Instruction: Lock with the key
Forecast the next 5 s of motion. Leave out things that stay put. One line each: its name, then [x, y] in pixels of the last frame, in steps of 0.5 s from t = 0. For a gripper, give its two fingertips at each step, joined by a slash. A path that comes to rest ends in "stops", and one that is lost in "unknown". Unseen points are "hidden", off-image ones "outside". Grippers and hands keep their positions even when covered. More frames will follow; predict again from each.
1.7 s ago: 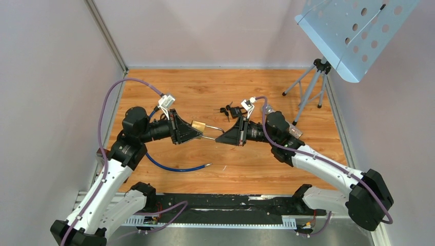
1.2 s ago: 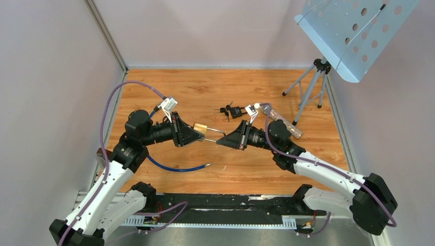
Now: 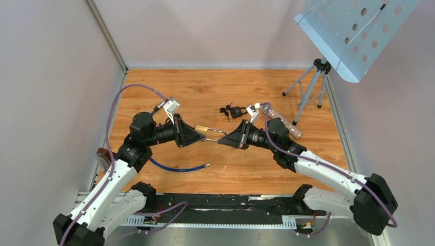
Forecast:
brass long-shackle padlock: [209, 134] [210, 130] [212, 127] [213, 127] [213, 128] [215, 130] [217, 131] [219, 132] stops
robot's left gripper: [206, 136]/[207, 138] [207, 128]/[209, 130] [212, 128]/[213, 129] [214, 131]/[215, 130] [213, 132]/[214, 131] [213, 134]/[217, 135] [216, 137]/[217, 137] [213, 136]/[216, 136] [215, 135]/[217, 135] [216, 132]/[216, 132] [217, 128]/[218, 128]
robot's right gripper: [217, 141]/[217, 141] [215, 135]/[215, 135] [223, 134]/[223, 134] [227, 129]/[229, 128] [226, 126]/[226, 126] [229, 124]/[229, 125] [230, 125]/[230, 125] [233, 124]/[233, 125] [231, 123]/[231, 124] [232, 122]/[232, 123] [242, 124]/[243, 130]

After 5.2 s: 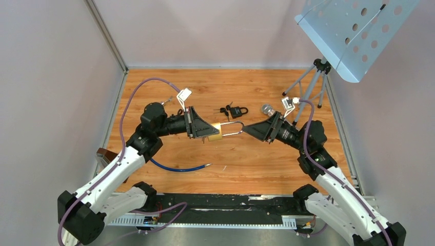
brass long-shackle padlock: [222, 130] [223, 134] [223, 132] [223, 128] [222, 128] [222, 127] [221, 129] [219, 133] [214, 138] [215, 142] [215, 143]
robot's left gripper: [218, 131]/[219, 131] [219, 135]/[219, 135] [218, 133]/[218, 133] [219, 132]/[220, 132] [220, 128]/[220, 128] [218, 129]/[218, 129] [220, 130]/[220, 131] [216, 136]/[216, 137] [213, 137]/[213, 137] [221, 131]/[221, 131] [219, 132]/[219, 132]
robot's right gripper: [242, 128]/[245, 128] [240, 130]/[241, 129] [238, 127]/[238, 127] [234, 119]/[234, 119] [233, 116]/[234, 115] [229, 113]/[229, 113] [232, 117]/[233, 116] [229, 128]/[229, 128] [224, 138]/[224, 138] [222, 154]/[222, 153] [222, 150]/[222, 150]

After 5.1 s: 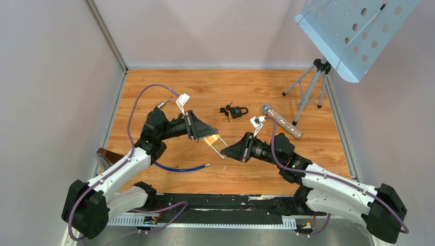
brass long-shackle padlock: [215, 143] [215, 139] [216, 134] [219, 130] [222, 130] [229, 126] [235, 130] [240, 136] [241, 132] [240, 128] [240, 128]
small silver keys: [199, 138] hidden hidden hidden hidden [215, 118] [218, 133] [222, 142] [223, 137] hidden hidden
robot's left gripper: [218, 132]/[218, 132] [218, 128]/[218, 128] [217, 122]/[218, 122] [221, 118]/[222, 118] [223, 118]/[225, 118] [232, 151]/[234, 156] [222, 147]/[226, 158] [211, 126]/[220, 144] [231, 126]/[235, 142] [233, 119]/[235, 134] [236, 122]/[236, 131]
robot's right gripper: [221, 150]/[221, 150] [220, 146]/[220, 146] [220, 139]/[220, 139] [221, 136]/[222, 136] [226, 134]/[227, 134] [239, 124]/[239, 123] [243, 123]/[244, 122] [249, 128]/[249, 127] [250, 120]/[250, 119] [249, 115]/[250, 115] [249, 115]/[249, 114]

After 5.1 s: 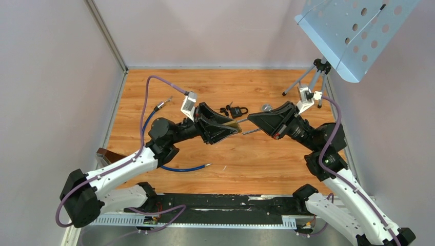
brass long-shackle padlock: [240, 128] [240, 127] [237, 126] [233, 135] [231, 136] [230, 135] [229, 133] [230, 134] [230, 133] [232, 128] [230, 124]
small silver keys: hidden hidden [212, 136] [210, 142] [210, 143] [209, 142] [209, 141] [210, 145] [212, 144] [212, 139] [211, 135]
robot's left gripper: [237, 122]/[237, 130] [238, 126]/[238, 128] [233, 125]/[233, 126] [230, 136]/[230, 138] [229, 137]/[229, 139] [230, 137]/[230, 139] [230, 134]/[230, 136] [230, 136]/[230, 138] [231, 135]/[231, 137] [233, 129]/[233, 131] [232, 124]/[232, 126]
robot's right gripper: [249, 115]/[249, 115] [249, 115]/[249, 114] [248, 135]/[256, 125] [250, 136]/[254, 129] [248, 137]/[248, 136] [243, 135]/[244, 134] [237, 128]/[237, 128] [234, 125]/[234, 124] [238, 126]/[238, 126] [239, 120]/[239, 120] [237, 113]/[237, 113]

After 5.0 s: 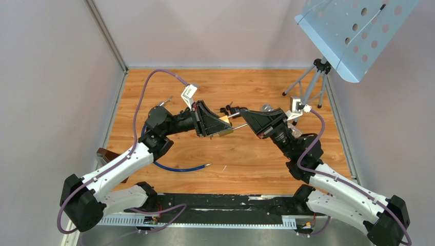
brass long-shackle padlock: [230, 124] [231, 123] [232, 120] [232, 117] [231, 114] [231, 113] [230, 111] [229, 113] [215, 118] [205, 118] [202, 123]
small silver keys: [211, 135] [213, 133] [214, 130] [214, 128] [214, 127] [215, 125] hidden [210, 126] [200, 130] [190, 133] [187, 138]
robot's left gripper: [232, 124]/[232, 126] [233, 123]/[233, 124] [235, 120]/[234, 121] [235, 115]/[234, 116] [234, 114]/[233, 115] [235, 112]/[234, 115] [236, 109]/[235, 111] [231, 111]/[231, 113] [215, 118]/[216, 118] [204, 115]/[204, 115] [198, 119]/[198, 119]
robot's right gripper: [237, 113]/[237, 113] [238, 113]/[238, 113] [239, 111]/[239, 111] [238, 108]/[238, 107] [236, 107]/[236, 107] [235, 107]/[235, 106] [232, 106]/[232, 105] [227, 126]/[229, 123] [231, 149]/[238, 143] [223, 140]/[230, 142] [215, 133]/[220, 137]

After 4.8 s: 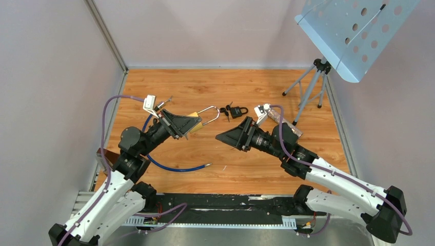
brass long-shackle padlock: [201, 120] [203, 126] [204, 130] [204, 131] [211, 130] [216, 133] [216, 136] [217, 138] [228, 131] [247, 132] [257, 142]
small silver keys: [186, 135] [188, 141] [188, 145] [189, 146] [196, 140] [202, 140] [202, 144] [203, 148] [206, 147] [217, 141] [238, 137]
robot's left gripper: [199, 117]/[200, 117] [200, 123]/[200, 123] [203, 129]/[203, 129] [202, 127]/[202, 127] [203, 133]/[203, 135] [207, 138]/[207, 144] [206, 142]/[205, 152] [207, 148]/[207, 148] [205, 151]/[205, 151] [218, 135]/[218, 135] [246, 132]/[246, 132]
robot's right gripper: [216, 137]/[222, 140] [212, 127]/[217, 130] [207, 119]/[209, 120] [205, 120]/[207, 121] [211, 124]/[212, 124] [221, 123]/[221, 122] [220, 126]/[220, 126] [218, 129]/[218, 129] [238, 124]/[238, 123] [250, 124]/[250, 124] [260, 135]/[260, 135]

